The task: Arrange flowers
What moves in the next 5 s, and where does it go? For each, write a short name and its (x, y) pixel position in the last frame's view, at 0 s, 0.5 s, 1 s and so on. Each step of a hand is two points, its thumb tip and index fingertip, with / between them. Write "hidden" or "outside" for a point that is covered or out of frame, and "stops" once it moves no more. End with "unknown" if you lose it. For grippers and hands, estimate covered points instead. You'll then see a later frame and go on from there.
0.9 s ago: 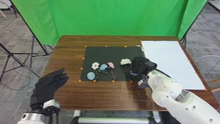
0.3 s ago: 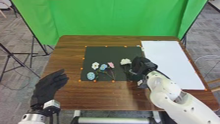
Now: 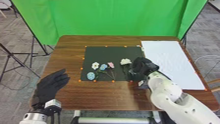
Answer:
left robot hand: (69, 79)/(65, 70) (68, 80)/(64, 71) (67, 78)/(62, 69) (65, 75)/(60, 66) (62, 72)/(58, 63) (60, 69)/(56, 60) (58, 75)/(54, 67) (56, 80)/(52, 71) (57, 80)/(52, 70) (58, 79)/(53, 70) (59, 79)/(54, 70)
right robot hand: (133, 71)/(132, 68) (140, 67)/(139, 64) (145, 66)/(144, 61) (150, 66)/(148, 58) (153, 67)/(151, 56) (151, 70)/(149, 58) (152, 70)/(151, 58) stops

